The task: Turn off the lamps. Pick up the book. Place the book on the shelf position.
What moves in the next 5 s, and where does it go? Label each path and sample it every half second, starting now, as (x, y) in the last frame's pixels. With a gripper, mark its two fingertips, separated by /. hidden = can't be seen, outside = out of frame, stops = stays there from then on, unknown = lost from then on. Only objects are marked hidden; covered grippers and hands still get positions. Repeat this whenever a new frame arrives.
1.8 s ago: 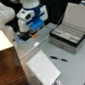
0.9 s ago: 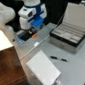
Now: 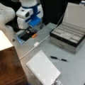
gripper: (29, 32)/(37, 26) (31, 29)/(38, 23) (30, 26)/(36, 21) (26, 28)/(33, 23) (27, 30)/(33, 25) (29, 33)/(35, 27) (30, 35)/(36, 30) (32, 34)/(35, 32) (33, 33)/(33, 33) (34, 36)/(34, 36) (35, 38)/(35, 37)

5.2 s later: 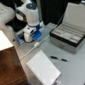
gripper: (36, 39)/(36, 39) (36, 42)/(36, 42) (36, 42)/(36, 42) (37, 42)/(37, 42) (36, 42)/(36, 42) (36, 40)/(36, 40) (36, 39)/(36, 39) (35, 36)/(35, 36) (34, 35)/(34, 35) (33, 33)/(33, 33) (32, 34)/(36, 31)

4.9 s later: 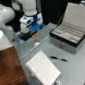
gripper: (32, 34)/(36, 31) (31, 34)/(37, 29) (31, 32)/(38, 27) (33, 32)/(40, 27) (39, 34)/(47, 28) (43, 37)/(51, 31) (46, 41)/(53, 34) (46, 45)/(54, 39) (45, 48)/(52, 44) (45, 50)/(49, 47) (45, 52)/(47, 50)

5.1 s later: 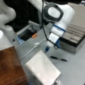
gripper: (45, 52)/(47, 51) (45, 52)/(45, 51) (45, 53)/(43, 53) (45, 55)/(43, 54) (44, 55)/(42, 55) (44, 56)/(42, 56) (44, 57)/(42, 59) (45, 57)/(42, 58) (45, 57)/(42, 58) (44, 58)/(43, 59) (43, 58)/(43, 58)

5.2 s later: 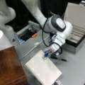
white spiral notebook: (44, 69) (42, 67) (41, 63) (43, 59) (45, 54) (46, 52) (46, 48) (44, 45) (40, 42) (35, 40) (28, 37)
gripper: (44, 58)/(43, 58) (43, 56)/(43, 56) (43, 52)/(43, 52) (45, 48)/(44, 48) (48, 43)/(47, 43) (49, 41)/(48, 41) (50, 37)/(49, 37) (48, 33)/(48, 33) (46, 29)/(45, 30) (42, 28)/(42, 28) (36, 25)/(35, 25)

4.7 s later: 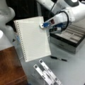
white spiral notebook: (33, 39) (24, 37) (16, 39) (11, 39) (8, 40) (5, 42) (2, 45) (0, 48) (3, 53) (4, 54) (4, 54)
gripper: (40, 27)/(40, 27) (32, 25)/(32, 25) (24, 27)/(24, 27) (17, 27)/(17, 27) (13, 27)/(13, 27) (11, 30)/(11, 30) (7, 33)/(7, 33) (6, 35)/(6, 35) (7, 35)/(6, 35) (9, 35)/(7, 35) (13, 31)/(12, 32)

